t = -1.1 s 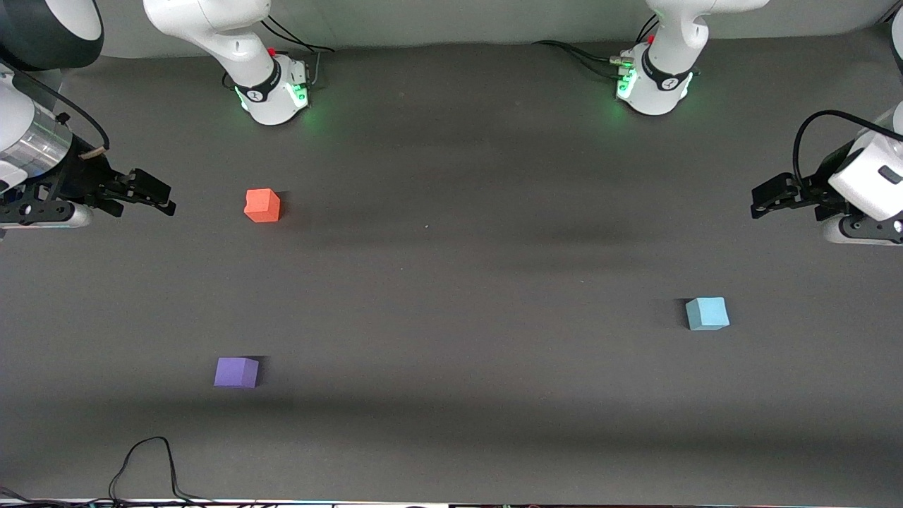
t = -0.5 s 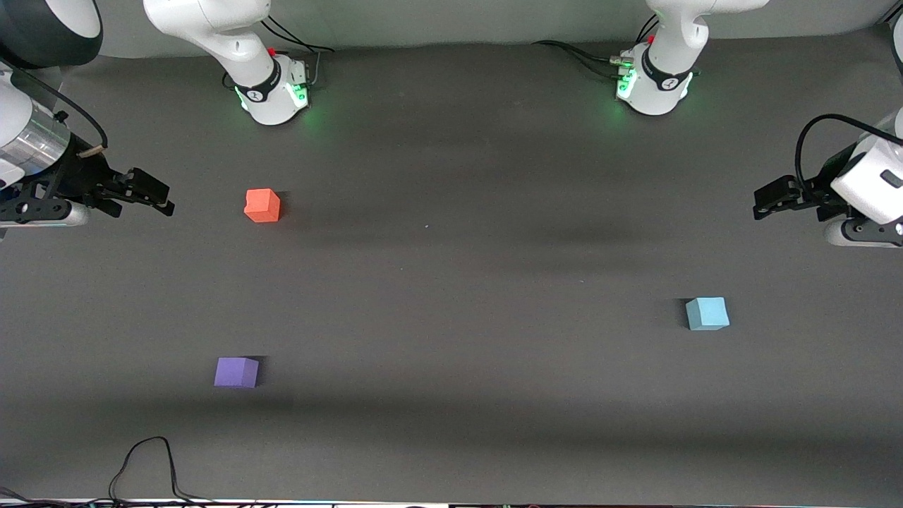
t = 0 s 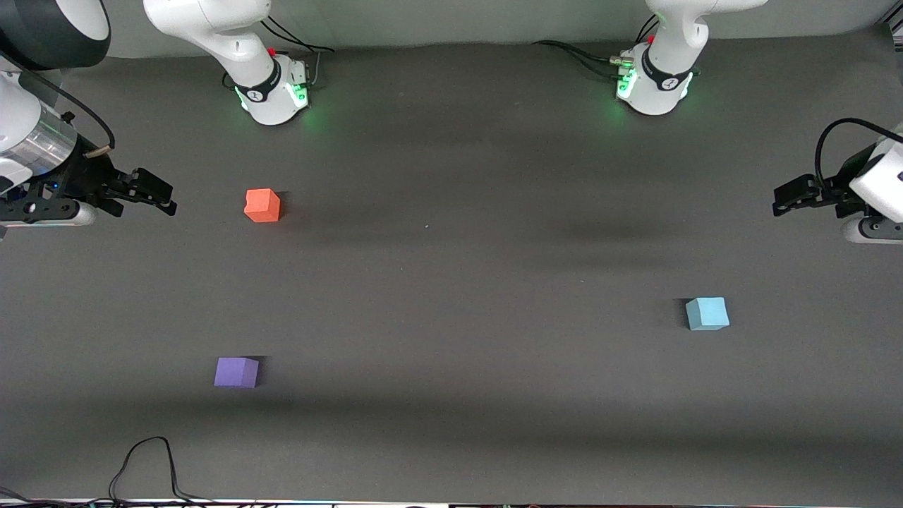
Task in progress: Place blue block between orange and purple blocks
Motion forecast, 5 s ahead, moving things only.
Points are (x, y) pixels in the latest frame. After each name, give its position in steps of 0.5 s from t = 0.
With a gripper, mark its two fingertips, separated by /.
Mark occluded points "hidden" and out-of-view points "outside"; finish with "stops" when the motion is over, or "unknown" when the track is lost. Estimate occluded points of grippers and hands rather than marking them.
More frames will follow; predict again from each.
light blue block: (707, 313) (707, 313) (707, 313) (707, 314) (716, 317) (693, 308) (638, 292) hidden hidden hidden (446, 258)
robot's left gripper: (777, 211)/(836, 213) (744, 262)/(794, 263) (700, 301)/(742, 303) (687, 310)/(725, 312) (700, 317)/(723, 317) (722, 303)/(748, 304) (557, 271)/(583, 269) (443, 242)/(465, 241) (435, 256)/(456, 255) (430, 263)/(462, 260) (488, 298)/(531, 290)
robot's right gripper: (127, 214)/(175, 213) (127, 217)/(175, 215) (128, 217)/(176, 216) (121, 215)/(169, 215) (130, 214)/(178, 213) (133, 214)/(180, 213) (134, 216)/(182, 215) (134, 218)/(182, 216) (138, 218)/(186, 217) (145, 220)/(192, 218) (209, 226)/(257, 220)

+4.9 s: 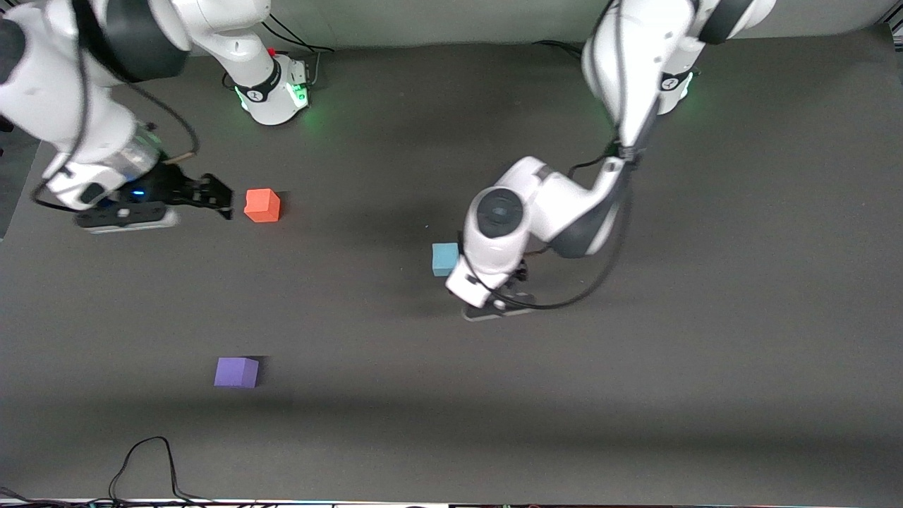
light blue block: (446, 258) (446, 258) (446, 258) (446, 258) (444, 259) (409, 268) (297, 283) (217, 293) (247, 292) stops
robot's left gripper: (466, 292)/(507, 285) (653, 310)/(701, 304) (741, 282)/(794, 279) (757, 241)/(813, 239) (755, 239)/(812, 237) (760, 227)/(818, 225) (761, 222)/(820, 221) (763, 220)/(822, 218) stops
robot's right gripper: (182, 223)/(231, 218) (329, 238)/(375, 232) (406, 261)/(446, 259) (427, 261)/(464, 260) (436, 261)/(456, 260) (412, 265)/(434, 265) (276, 281)/(302, 281) (208, 292)/(231, 294) (235, 291)/(256, 292) stops

